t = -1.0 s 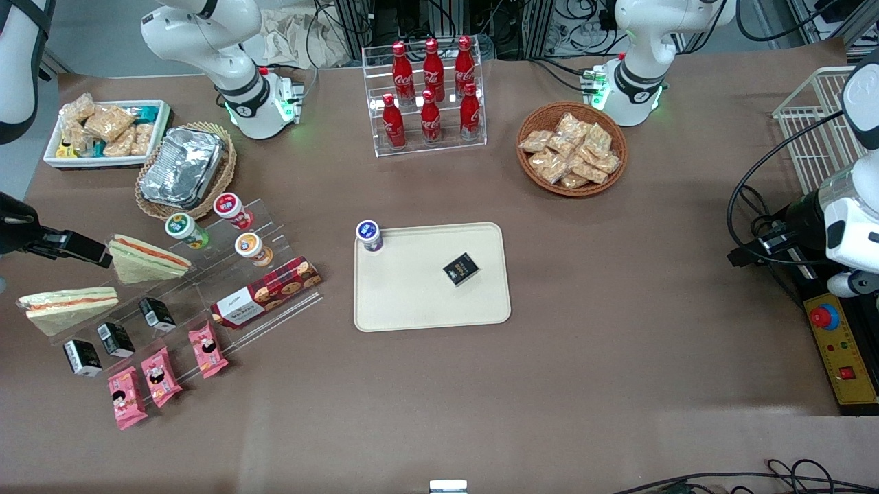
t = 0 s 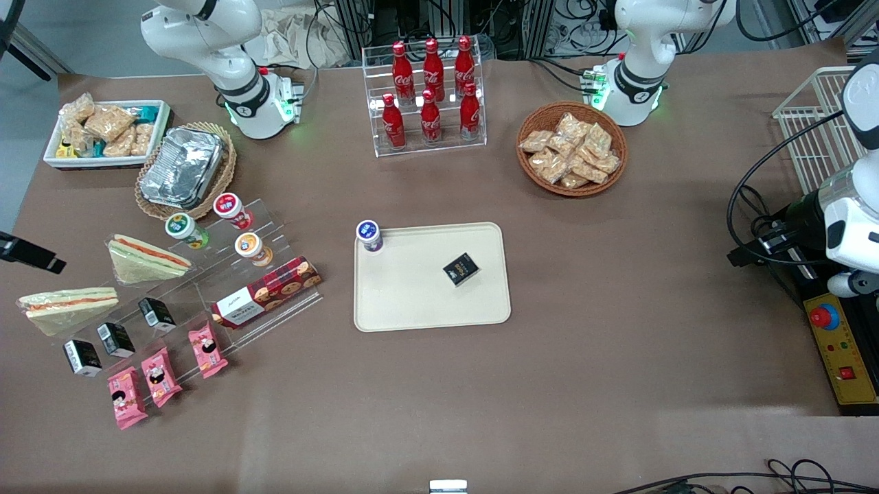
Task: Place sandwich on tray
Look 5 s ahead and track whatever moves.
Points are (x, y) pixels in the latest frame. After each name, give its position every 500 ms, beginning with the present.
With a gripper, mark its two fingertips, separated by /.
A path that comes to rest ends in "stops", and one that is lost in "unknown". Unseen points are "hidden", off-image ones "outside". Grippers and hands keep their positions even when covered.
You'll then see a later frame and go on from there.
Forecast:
wrapped triangular sandwich: (66, 307) (66, 307) (66, 307) (66, 307) (66, 307) (67, 309) (59, 311) (49, 310) (98, 296) (195, 285) (277, 287)
gripper: (17, 255)/(61, 268) outside/(25, 283) (6, 269)/(21, 306) (25, 281)/(37, 318) (39, 288)/(48, 323) (49, 302)/(53, 320) (37, 308)/(38, 315) (19, 305)/(22, 310) (65, 297)/(69, 300) (207, 264)/(211, 269) (318, 262)/(322, 268)

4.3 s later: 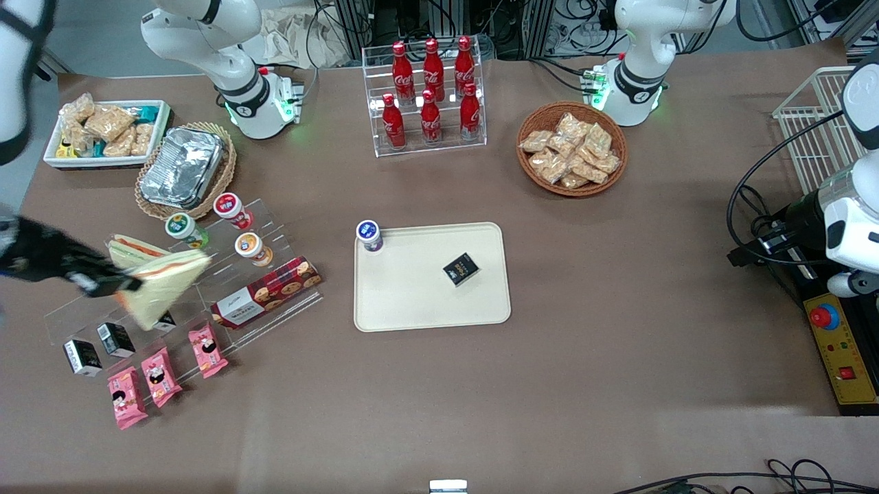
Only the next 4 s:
wrapped triangular sandwich: (161, 284) (243, 286) (324, 289) (403, 291) (409, 296) (415, 300) stops
gripper: (138, 281)/(141, 285) (282, 254)/(286, 259) (359, 272)/(362, 277) (393, 286)/(395, 291) (410, 290)/(412, 296) (405, 287)/(411, 312) (356, 285)/(378, 317) (236, 286)/(271, 305) (129, 283)/(172, 292)

